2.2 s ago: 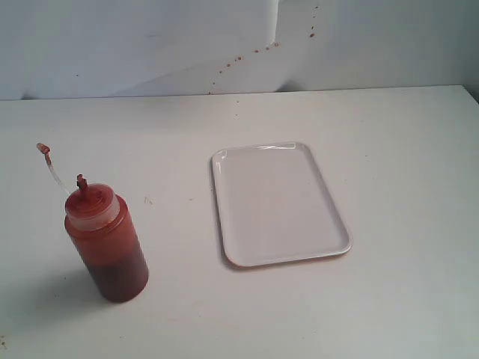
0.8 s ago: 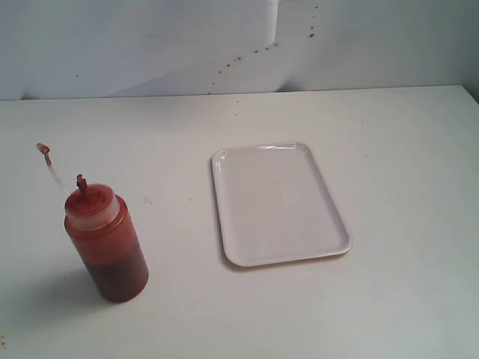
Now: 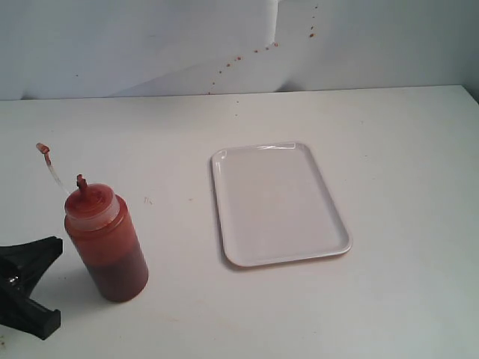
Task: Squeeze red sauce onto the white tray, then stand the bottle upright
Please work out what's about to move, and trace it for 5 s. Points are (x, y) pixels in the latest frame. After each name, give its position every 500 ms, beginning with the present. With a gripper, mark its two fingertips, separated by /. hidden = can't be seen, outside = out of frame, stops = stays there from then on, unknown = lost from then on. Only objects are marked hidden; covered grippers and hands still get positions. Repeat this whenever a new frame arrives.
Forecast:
red sauce squeeze bottle: (106, 241) (106, 241) (106, 241) (109, 238) (116, 234) (126, 230) (136, 225) (141, 223) (144, 223) (138, 213) (123, 188)
robot's left gripper: (61, 245)/(62, 245) (84, 274)/(84, 274) (89, 276)/(121, 312) (89, 270)/(119, 301) (115, 277)/(146, 307) (136, 251)/(162, 286) (152, 218)/(173, 258) (163, 221)/(180, 259) (166, 225)/(180, 259) (165, 215)/(179, 252) (138, 186)/(162, 215)

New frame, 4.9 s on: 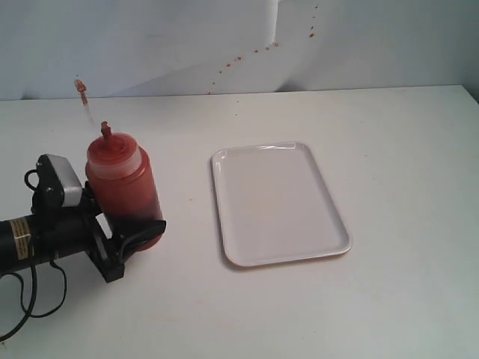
red sauce squeeze bottle: (125, 190) (113, 182) (113, 182) (113, 182) (113, 182) (124, 177) (167, 144) (186, 134) (209, 133) (210, 103) (217, 90)
robot's left gripper: (145, 191)/(167, 223) (133, 185)/(158, 213) (133, 185)/(158, 213) (133, 185)/(158, 213) (133, 185)/(159, 214) (137, 185)/(161, 217) (186, 134)/(204, 173) (176, 130)/(190, 170) (203, 111)/(202, 156) (199, 60)/(176, 99) (221, 54)/(191, 90)
robot's right gripper: outside outside outside outside outside outside outside (377, 57)/(377, 57) (360, 58)/(360, 58) outside (303, 78)/(349, 52)

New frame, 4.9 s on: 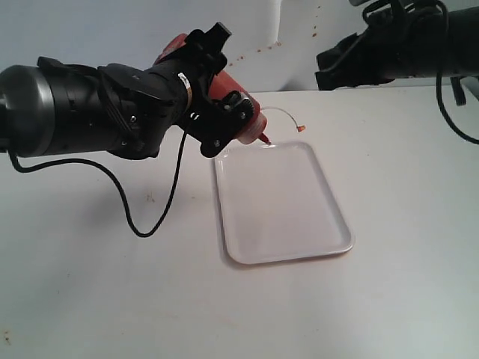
red sauce squeeze bottle: (214, 89) (227, 93) (229, 92) (231, 93) (235, 99) (234, 96) (232, 91) (228, 91) (233, 96) (238, 97) (235, 93)
robot's left gripper: (216, 53)/(187, 89) (236, 57)/(202, 91) (240, 50)/(204, 84) (237, 56)/(203, 92) (240, 60)/(206, 96) (242, 60)/(208, 95) (243, 51)/(208, 87) (239, 49)/(206, 86) (239, 55)/(206, 93) (247, 58)/(214, 95) (240, 56)/(208, 93)
robot's right gripper: (317, 66)/(339, 54) (265, 139)/(304, 93) (245, 154)/(278, 100) (259, 118)/(262, 112) (268, 107)/(270, 103) (271, 141)/(301, 82) (246, 155)/(273, 98) (247, 133)/(266, 98) (252, 114)/(252, 114) (258, 151)/(283, 91) (264, 154)/(285, 91)

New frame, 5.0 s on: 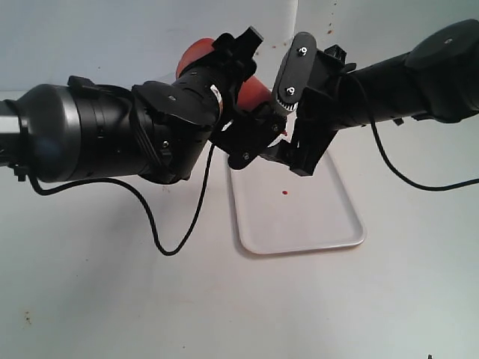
red sauce squeeze bottle: (235, 93) (233, 93) (251, 97) (257, 89) (254, 93) (249, 89) stops
robot's left gripper: (240, 56)/(208, 93) (240, 56)/(208, 94) (256, 64)/(225, 102) (258, 45)/(230, 89) (250, 54)/(220, 95) (244, 48)/(214, 90) (245, 50)/(214, 91) (245, 50)/(214, 91) (245, 50)/(214, 91) (245, 48)/(211, 87) (251, 51)/(216, 87)
robot's right gripper: (264, 154)/(285, 91) (260, 147)/(282, 84) (239, 141)/(267, 86) (239, 129)/(258, 90) (236, 136)/(252, 97) (230, 147)/(260, 96) (243, 129)/(263, 91) (244, 129)/(264, 91) (244, 129)/(264, 91) (240, 137)/(268, 85) (244, 131)/(264, 94)

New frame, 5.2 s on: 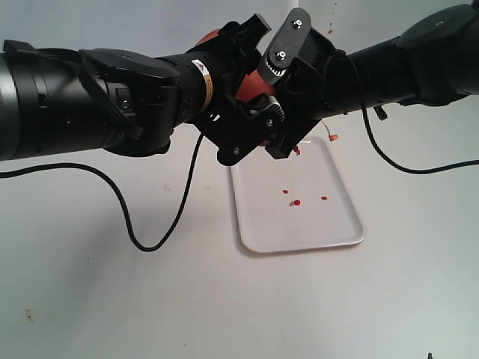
red sauce squeeze bottle: (247, 90) (247, 90) (247, 90) (247, 90) (248, 90) (248, 90) (241, 92) (223, 99) (205, 105) (203, 73) (196, 25)
robot's left gripper: (252, 51)/(216, 87) (252, 51)/(216, 87) (252, 51)/(216, 87) (252, 51)/(216, 87) (252, 50)/(216, 87) (252, 51)/(217, 87) (251, 52)/(216, 89) (232, 65)/(204, 107) (182, 67)/(171, 114) (156, 41)/(162, 94) outside/(164, 49)
robot's right gripper: (244, 130)/(264, 94) (244, 130)/(264, 94) (244, 130)/(264, 94) (242, 136)/(273, 81) (247, 131)/(267, 95) (248, 132)/(267, 96) (245, 136)/(270, 92) (244, 136)/(275, 81) (255, 94)/(297, 34) (322, 75)/(379, 45) (245, 117)/(274, 108)

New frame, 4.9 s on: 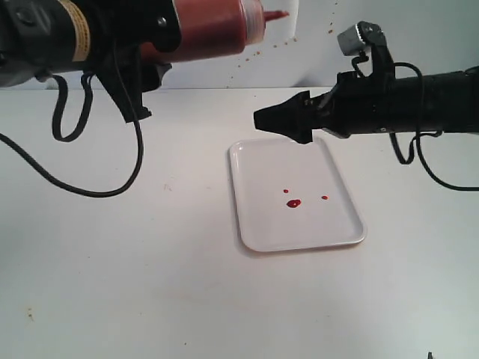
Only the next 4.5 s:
red sauce squeeze bottle: (198, 28) (192, 13) (210, 45) (200, 65) (190, 85) (184, 112) (190, 167) (187, 206) (181, 212) (174, 217)
robot's left gripper: outside/(167, 61) (143, 3)/(181, 60) (173, 49)/(215, 96) (174, 86)/(216, 127) (166, 108)/(206, 145) (154, 109)/(211, 166) (119, 167)/(166, 227) (78, 154)/(135, 202) (66, 152)/(127, 193) (66, 151)/(127, 192)
robot's right gripper: (256, 121)/(292, 112) (241, 107)/(261, 92) (203, 106)/(223, 68) (154, 85)/(178, 58) (143, 102)/(170, 73) (147, 125)/(171, 93) (170, 192)/(190, 163) (161, 228)/(179, 194) (156, 228)/(176, 195) (145, 239)/(172, 184)

